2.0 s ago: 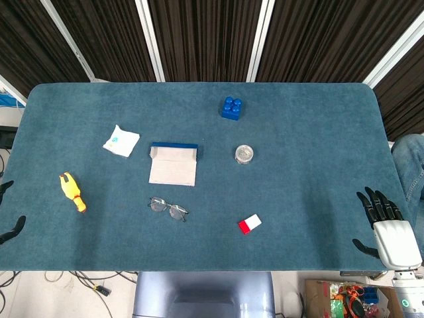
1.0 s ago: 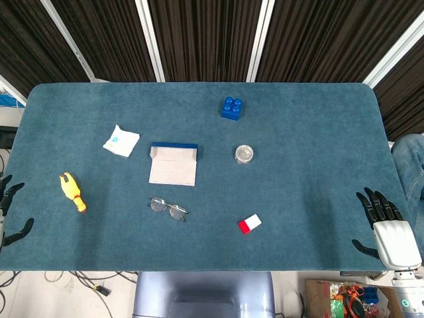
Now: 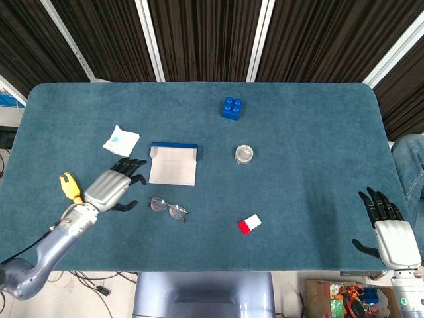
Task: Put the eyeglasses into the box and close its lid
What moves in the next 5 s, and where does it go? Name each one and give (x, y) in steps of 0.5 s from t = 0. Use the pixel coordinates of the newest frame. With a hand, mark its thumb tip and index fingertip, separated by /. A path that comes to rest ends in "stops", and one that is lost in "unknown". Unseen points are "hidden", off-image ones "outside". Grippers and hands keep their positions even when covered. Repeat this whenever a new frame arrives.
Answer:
wire-frame eyeglasses: (168, 209) (168, 209) (168, 209) (168, 209) (168, 209) (168, 209) (166, 208) (165, 190) (166, 170) (168, 166) (172, 163)
left robot hand: (136, 202)/(144, 184) (156, 206)/(162, 194) (161, 209)/(168, 199) (165, 211)/(169, 203) (168, 210)/(171, 204) (166, 208)/(169, 204) (165, 207)/(168, 203) (162, 191)/(165, 187) (164, 172)/(167, 168) (165, 168)/(168, 164) (169, 166)/(172, 162)

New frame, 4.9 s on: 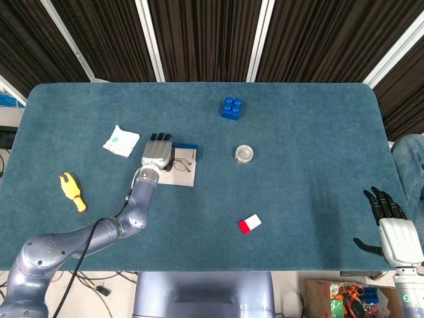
wire-frame eyeglasses: (172, 164) (171, 160) (171, 161) (172, 161) (172, 161) (172, 161) (172, 161) (172, 161) (172, 160) (173, 158) (174, 155)
left robot hand: (170, 166)/(172, 162) (168, 164)/(170, 159) (173, 163)/(175, 156) (171, 159)/(175, 142) (166, 174)/(173, 147) (167, 188)/(174, 160) (165, 188)/(172, 161) (165, 188)/(171, 160) (167, 187)/(173, 159) (167, 183)/(173, 156) (169, 180)/(175, 154)

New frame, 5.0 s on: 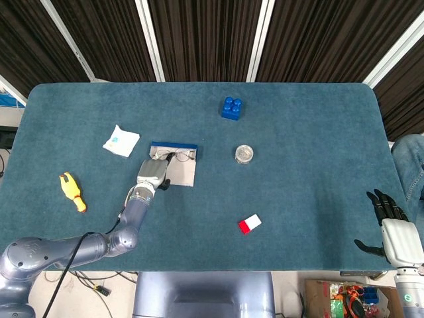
wire-frame eyeglasses: (174, 155) (176, 153) (177, 153) (177, 153) (178, 153) (178, 153) (178, 153) (178, 153) (178, 153) (178, 150) (178, 146)
blue glasses box with lid: (173, 164) (173, 164) (173, 164) (173, 164) (173, 164) (173, 164) (173, 164) (173, 164) (174, 163) (174, 160) (175, 154)
left robot hand: (169, 180)/(175, 154) (172, 177)/(178, 150) (173, 176)/(179, 149) (173, 178)/(179, 150) (166, 193)/(176, 157) (165, 194)/(176, 160) (168, 193)/(178, 162) (170, 190)/(180, 162) (172, 186)/(181, 161) (172, 183)/(181, 159) (172, 174)/(180, 156)

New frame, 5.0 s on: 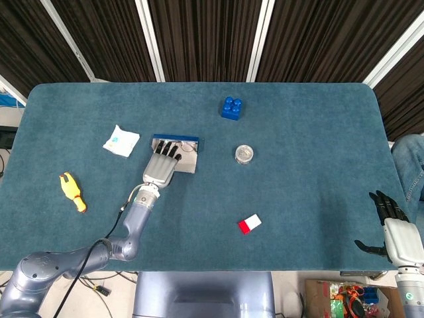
wire-frame eyeglasses: (178, 146) (178, 146) (178, 146) (178, 146) (178, 146) (177, 153) (168, 164) (167, 163) hidden hidden hidden
blue glasses box with lid: (175, 154) (176, 149) (176, 149) (176, 149) (175, 149) (174, 154) (167, 162) stops
left robot hand: (172, 174)/(180, 156) (170, 163)/(176, 147) (172, 162)/(176, 148) (171, 162)/(174, 148) (170, 162)/(174, 148) (166, 164)/(167, 152) (155, 169)/(157, 156) (158, 165)/(163, 149) (162, 162)/(167, 143) (164, 158)/(170, 139) (166, 156)/(176, 128)

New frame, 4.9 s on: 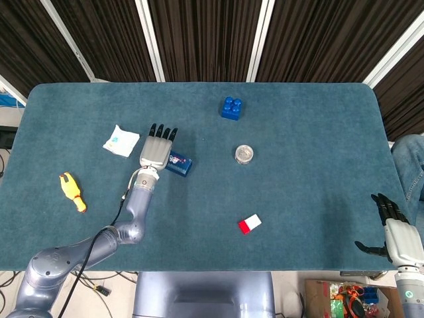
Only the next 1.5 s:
left robot hand: (167, 156)/(176, 129) (164, 152)/(173, 123) (124, 168)/(129, 133) (89, 195)/(92, 156)

